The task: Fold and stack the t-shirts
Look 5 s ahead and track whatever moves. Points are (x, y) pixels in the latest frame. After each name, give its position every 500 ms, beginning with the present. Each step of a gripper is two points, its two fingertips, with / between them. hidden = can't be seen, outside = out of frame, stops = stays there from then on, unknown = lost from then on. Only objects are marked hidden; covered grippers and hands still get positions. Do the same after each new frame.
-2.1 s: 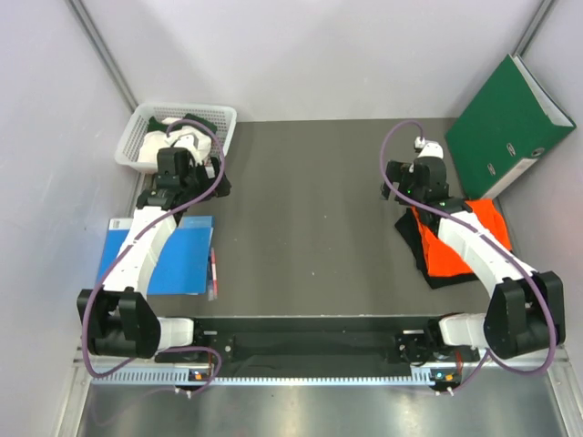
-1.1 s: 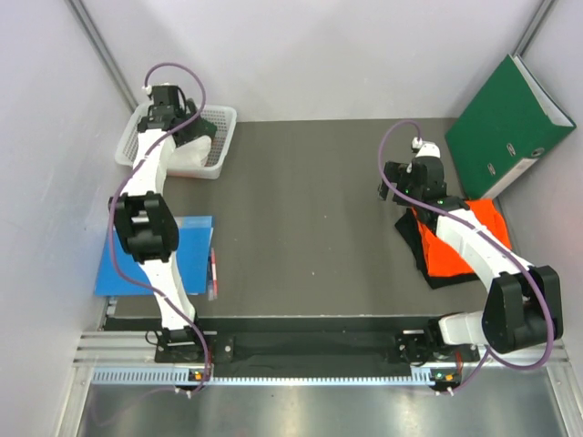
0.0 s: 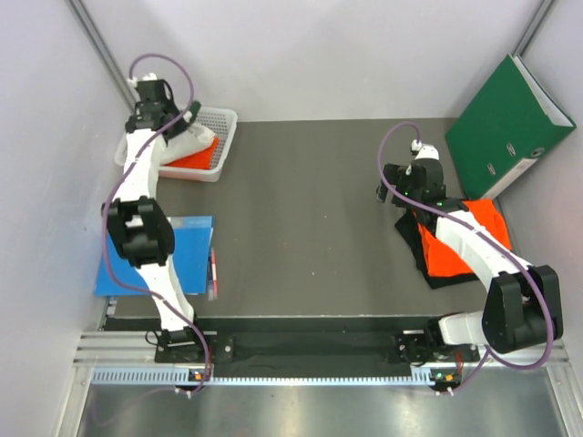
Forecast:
white t-shirt with green sleeves: (179, 137) (232, 136) (322, 165) (336, 223) (339, 219) (350, 201) (336, 209) (320, 235) stops
robot's left gripper: (183, 127)/(183, 127) (227, 89)/(227, 89) (303, 138)/(303, 138) (287, 250)/(287, 250) (290, 248)/(290, 248) (293, 225)/(293, 225) (253, 200)/(281, 193) (241, 201)/(268, 192) (285, 215)/(312, 212) (308, 213)/(335, 220) (304, 218)/(304, 218)
robot's right gripper: (378, 190)/(408, 194) (378, 192)/(408, 197) (384, 197)/(414, 204) (378, 196)/(406, 203) (371, 208)/(376, 209) (386, 167)/(387, 167) (321, 195)/(321, 195) (310, 263)/(324, 244) (334, 215)/(358, 210) (363, 195)/(388, 199) (367, 195)/(389, 200)

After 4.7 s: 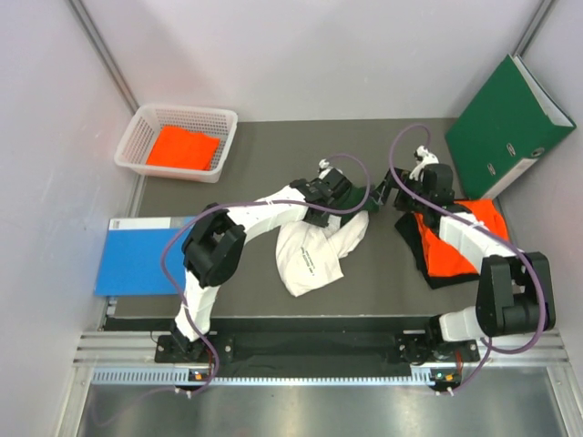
white t-shirt with green sleeves: (322, 235) (322, 233) (316, 230) (305, 226) (307, 216) (338, 210) (337, 212) (336, 214) (334, 212) (330, 208) (312, 181)
robot's left gripper: (309, 218)/(317, 221) (301, 213)/(301, 213) (277, 217)/(278, 217) (238, 212)/(239, 212) (238, 196)/(242, 196) (228, 224)/(232, 224) (241, 201)/(267, 199) (266, 195)/(285, 192) (282, 188)/(283, 188) (262, 169)/(262, 169) (217, 117)/(217, 117)
robot's right gripper: (372, 193)/(397, 199) (363, 204)/(376, 208) (370, 190)/(371, 191) (377, 180)/(377, 180) (392, 163)/(392, 163) (425, 158)/(425, 158) (418, 167)/(419, 167) (415, 173)/(415, 173) (413, 174)/(414, 174) (409, 170)/(409, 170) (419, 155)/(420, 155)

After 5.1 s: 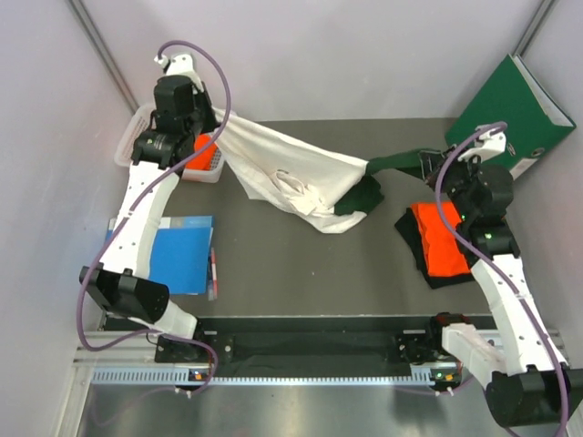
white t-shirt with green sleeves: (307, 174) (298, 175) (314, 203) (315, 232) (305, 232) (303, 225) (303, 226) (303, 233) (304, 243) (304, 250) (304, 253)
robot's left gripper: (211, 112)/(211, 112) (168, 94)/(168, 94) (111, 123)/(111, 123) (134, 132)/(134, 132) (199, 147)/(199, 147) (211, 143)/(211, 143) (206, 147)/(206, 147) (203, 167)/(203, 167) (204, 189)/(204, 189) (204, 202)/(204, 202) (185, 204)/(215, 203)
robot's right gripper: (424, 151)/(425, 151) (451, 121)/(451, 121) (519, 152)/(520, 152) (519, 142)/(520, 141) (397, 111)/(398, 111) (373, 116)/(373, 116) (369, 125)/(369, 125) (372, 139)/(372, 139) (372, 187)/(373, 187) (372, 207)/(373, 207) (359, 257)/(377, 255)

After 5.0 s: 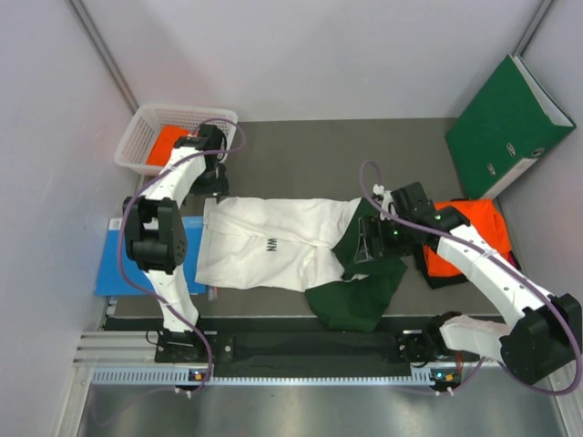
white t-shirt with green sleeves: (304, 253) (304, 253) (304, 253) (304, 253) (306, 253) (313, 246) (320, 240) stops
robot's left gripper: (185, 204)/(215, 203) (191, 197)/(222, 194) (204, 201)/(231, 198) (215, 199)/(215, 199) (204, 201)/(220, 200) (196, 189)/(225, 186) (206, 189)/(235, 185) (219, 219)/(234, 216) (223, 222)/(237, 218) (228, 223)/(228, 223) (213, 211)/(213, 211)
robot's right gripper: (357, 258)/(380, 256) (366, 218)/(396, 217) (367, 206)/(394, 206) (373, 202)/(376, 202) (383, 199)/(383, 199) (391, 177)/(391, 177) (394, 168)/(395, 168) (387, 176)/(398, 178) (385, 178)/(396, 180) stops

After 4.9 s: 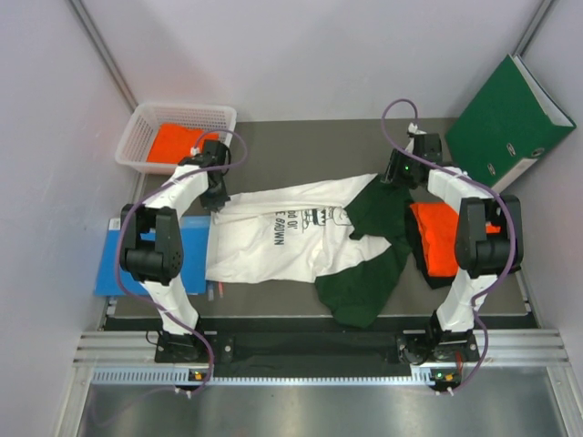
robot's left gripper: (216, 210)/(216, 210) (198, 214)/(208, 213) (192, 206)/(222, 202) (203, 211)/(232, 207) (211, 201)/(240, 196) (217, 198)/(246, 194) (223, 204)/(251, 198) (219, 209)/(247, 203) (221, 213)/(249, 207) stops
robot's right gripper: (383, 180)/(394, 182) (381, 185)/(393, 188) (382, 184)/(394, 187) (381, 181)/(391, 184) (386, 165)/(386, 165) (392, 147)/(395, 148) (386, 167)/(399, 172) (382, 176)/(406, 186) (374, 196)/(390, 213) (370, 185)/(385, 200) (365, 194)/(379, 210)

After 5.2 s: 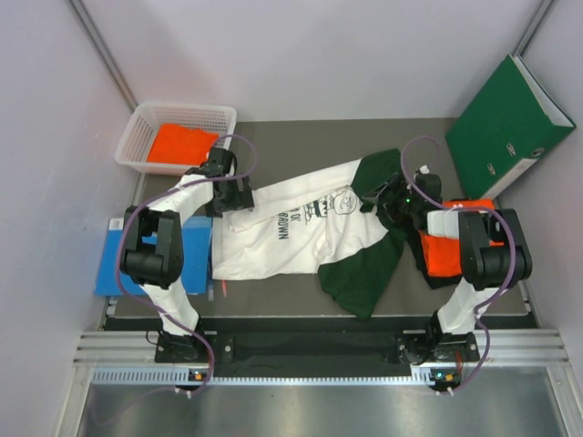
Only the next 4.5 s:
white t-shirt with green sleeves: (322, 229) (322, 229) (322, 229) (322, 229) (322, 229) (320, 224) (309, 197) (310, 197) (310, 213) (311, 229)
robot's left gripper: (223, 216)/(251, 210) (221, 216)/(249, 210) (222, 215)/(250, 209) (229, 225)/(250, 219) (240, 222)/(247, 219) (232, 189)/(232, 189) (204, 125)/(204, 125) (142, 78)/(142, 78) (84, 114)/(84, 114) (143, 121)/(143, 121)
robot's right gripper: (363, 197)/(376, 213) (362, 192)/(371, 203) (366, 195)/(367, 195) (368, 188)/(368, 188) (368, 188)/(368, 188) (373, 174)/(373, 174) (405, 110)/(405, 110) (490, 98)/(490, 97) (571, 149)/(571, 149) (493, 102)/(494, 102)

